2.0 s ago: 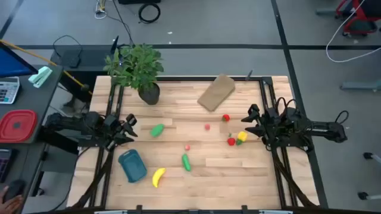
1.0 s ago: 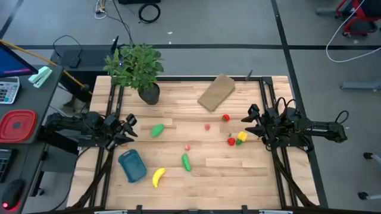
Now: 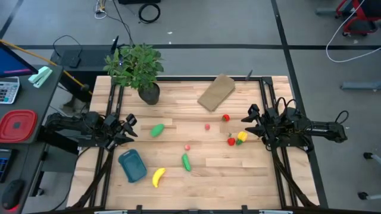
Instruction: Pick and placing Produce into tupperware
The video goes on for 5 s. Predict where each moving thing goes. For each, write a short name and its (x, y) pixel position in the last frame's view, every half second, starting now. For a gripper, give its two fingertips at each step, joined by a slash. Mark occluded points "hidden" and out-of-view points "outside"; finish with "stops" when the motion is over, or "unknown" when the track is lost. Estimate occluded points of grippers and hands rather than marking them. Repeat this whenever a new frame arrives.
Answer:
robot's left gripper: (137, 136)/(134, 140) (137, 136)/(134, 140) (137, 136)/(134, 140) (137, 136)/(134, 140) (137, 136)/(134, 140) (137, 136)/(134, 140) (137, 136)/(134, 140) (137, 136)/(134, 140) (137, 136)/(134, 140) (137, 136)/(134, 140) (140, 128)/(137, 132)
robot's right gripper: (245, 129)/(241, 121) (245, 129)/(241, 121) (245, 129)/(241, 121) (245, 129)/(241, 121) (245, 129)/(241, 121) (245, 129)/(241, 121) (245, 129)/(241, 121) (245, 129)/(241, 121) (245, 129)/(241, 121) (244, 127)/(241, 119) (244, 114)/(242, 107)

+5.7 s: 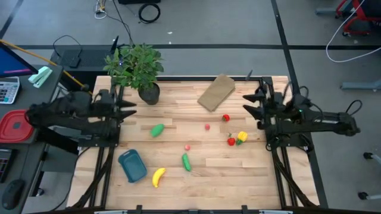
green oval toy vegetable: (157, 130) (157, 130) (157, 130) (157, 130) (157, 130) (157, 130) (157, 130) (158, 130) (158, 129) (153, 128) (138, 152)
robot's left gripper: (138, 105)/(139, 111) (152, 116)/(155, 124) (153, 121)/(158, 128) (153, 121)/(159, 128) (154, 124)/(159, 131) (154, 125)/(160, 132) (151, 128)/(156, 135) (154, 128)/(159, 135) (154, 128)/(158, 134) (145, 133)/(149, 138) (132, 155)/(133, 162)
robot's right gripper: (241, 105)/(241, 96) (205, 109)/(206, 101) (199, 112)/(201, 105) (200, 113)/(202, 106) (201, 115)/(203, 107) (201, 115)/(203, 107) (201, 115)/(203, 108) (201, 113)/(204, 106) stops

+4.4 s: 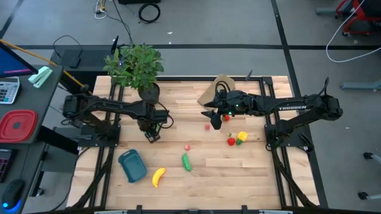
green oval toy vegetable: (155, 127) (142, 147) (136, 163) (136, 167) (135, 166) (133, 163) stops
robot's left gripper: (147, 130)/(150, 136) (135, 152)/(137, 158) (125, 160)/(126, 169) (130, 166)/(131, 174) (126, 164)/(129, 172) (127, 160)/(130, 168) (133, 154)/(136, 161) (161, 144)/(163, 150) (159, 157)/(161, 163) (157, 172)/(161, 177) (154, 170)/(158, 176)

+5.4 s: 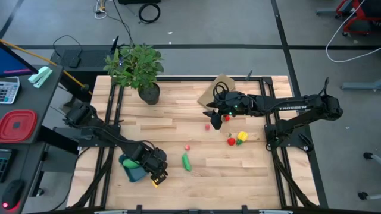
yellow toy banana: (158, 177) (155, 178) (155, 179) (149, 183) (136, 182) (127, 180) (132, 175) (136, 171) stops
robot's left gripper: (155, 171)/(160, 177) (156, 173)/(160, 180) (157, 175)/(160, 179) (156, 178)/(158, 183) (130, 166)/(133, 172) (129, 167)/(132, 172) (135, 165)/(138, 172) (133, 165)/(137, 173) (159, 138)/(164, 145) (175, 130)/(174, 138) (180, 143)/(177, 150)
robot's right gripper: (203, 113)/(206, 106) (203, 113)/(206, 106) (203, 113)/(206, 106) (203, 112)/(206, 106) (203, 113)/(206, 106) (203, 113)/(206, 106) (203, 113)/(206, 106) (203, 113)/(206, 106) (203, 117)/(205, 110) (210, 143)/(211, 134) (213, 142)/(216, 134)

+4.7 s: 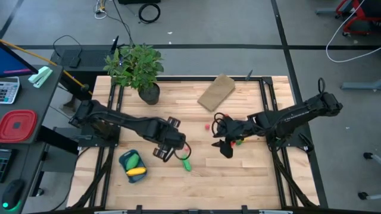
robot's left gripper: (175, 134)/(172, 142) (181, 151)/(177, 158) (190, 157)/(185, 162) (186, 157)/(181, 162) (188, 161)/(183, 167) (189, 159)/(184, 164) (188, 160)/(185, 164) (170, 154)/(168, 160) (135, 157)/(134, 163) (136, 167)/(137, 174) (136, 171)/(138, 178)
robot's right gripper: (212, 146)/(213, 138) (213, 140)/(216, 132) (212, 133)/(215, 126) stops

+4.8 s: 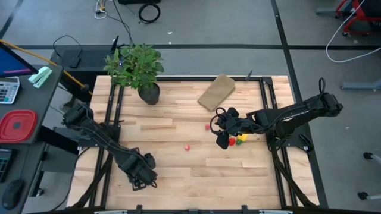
robot's left gripper: (138, 170)/(139, 176) (132, 175)/(133, 181) (145, 165)/(145, 172) (177, 144)/(177, 152) (189, 140)/(189, 147) (187, 143)/(188, 149) (186, 144)/(187, 150) (187, 144)/(189, 150) (187, 146)/(187, 148) (159, 150)/(160, 151) (138, 167)/(139, 169)

